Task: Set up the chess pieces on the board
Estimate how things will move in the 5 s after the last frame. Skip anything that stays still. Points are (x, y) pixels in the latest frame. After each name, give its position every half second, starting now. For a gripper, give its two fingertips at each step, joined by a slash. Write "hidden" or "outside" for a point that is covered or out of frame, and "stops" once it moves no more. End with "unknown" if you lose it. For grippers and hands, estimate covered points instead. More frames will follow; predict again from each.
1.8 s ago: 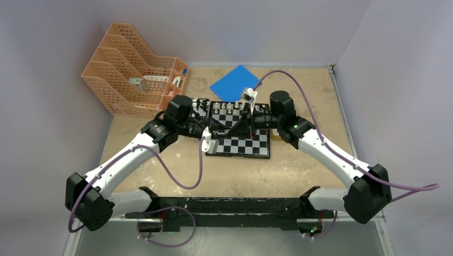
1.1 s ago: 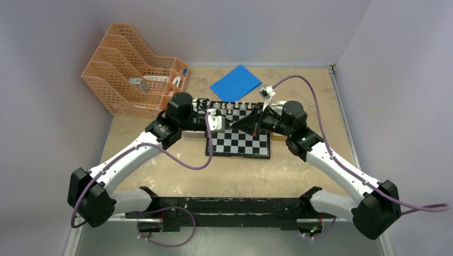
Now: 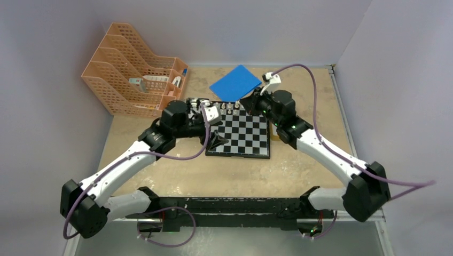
white chess pawn: (239, 101) hidden hidden hidden hidden hidden hidden hidden hidden (243, 112) (243, 112)
robot's left gripper: (224, 124)/(229, 140) (206, 130)/(215, 152) (203, 129)/(213, 151) (203, 130)/(213, 151) (203, 130)/(213, 151) (203, 129)/(213, 151) (203, 129)/(213, 151) (203, 129)/(213, 151) (201, 128)/(212, 149) (193, 124)/(210, 140) (190, 124)/(208, 140)
robot's right gripper: (241, 100)/(242, 100) (237, 105)/(237, 105) (240, 110)/(241, 110) (242, 110)/(242, 110) (243, 109)/(243, 109) (242, 110)/(243, 110) (242, 111)/(244, 110) (241, 111)/(244, 110) (244, 103)/(249, 102) (277, 101)/(281, 101) (287, 108)/(290, 108)

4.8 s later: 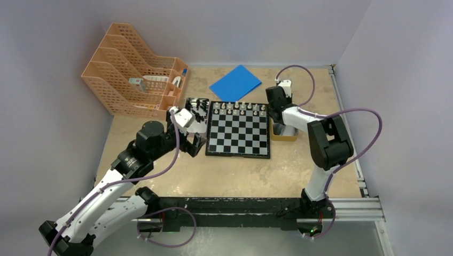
robot's left gripper: (189, 123)/(206, 139) (191, 125)/(208, 141) (191, 125)/(208, 141) (191, 125)/(208, 141) (191, 126)/(208, 142) (192, 126)/(208, 142) (207, 133)/(215, 150) (228, 134)/(225, 153) (238, 123)/(235, 139) (239, 124)/(236, 135) (239, 126)/(237, 134)
robot's right gripper: (286, 109)/(290, 109) (288, 109)/(292, 109) (288, 108)/(292, 108) (289, 107)/(293, 107) (290, 107)/(291, 107) (289, 106)/(290, 106) (283, 102)/(284, 102) (248, 118)/(249, 118) (239, 127)/(239, 127) stops

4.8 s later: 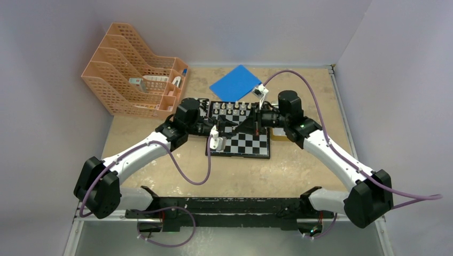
white chess pawn: (233, 131) (232, 130) (232, 128) (234, 121) (235, 118) (237, 112) (242, 101) hidden hidden hidden hidden
robot's left gripper: (239, 126)/(237, 134) (239, 126)/(236, 135) (237, 126)/(236, 130) (237, 118)/(238, 122) (238, 116)/(239, 119) (237, 114)/(239, 121) (220, 120)/(227, 141) (205, 132)/(212, 154) stops
robot's right gripper: (236, 128)/(236, 128) (235, 128)/(235, 128) (235, 128)/(235, 128) (237, 119)/(239, 118) (238, 116)/(239, 116) (239, 114)/(239, 114) (249, 95)/(250, 95) (252, 107)/(253, 106) (251, 108)/(251, 108) stops

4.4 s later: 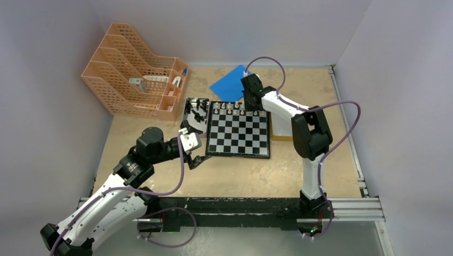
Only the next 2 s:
robot's left gripper: (204, 132)/(211, 155) (204, 132)/(212, 155) (204, 132)/(212, 155) (204, 134)/(214, 153) (203, 131)/(217, 143)
robot's right gripper: (250, 109)/(251, 109) (249, 110)/(251, 110) (249, 111)/(251, 111) (249, 105)/(255, 104) (250, 107)/(269, 105)

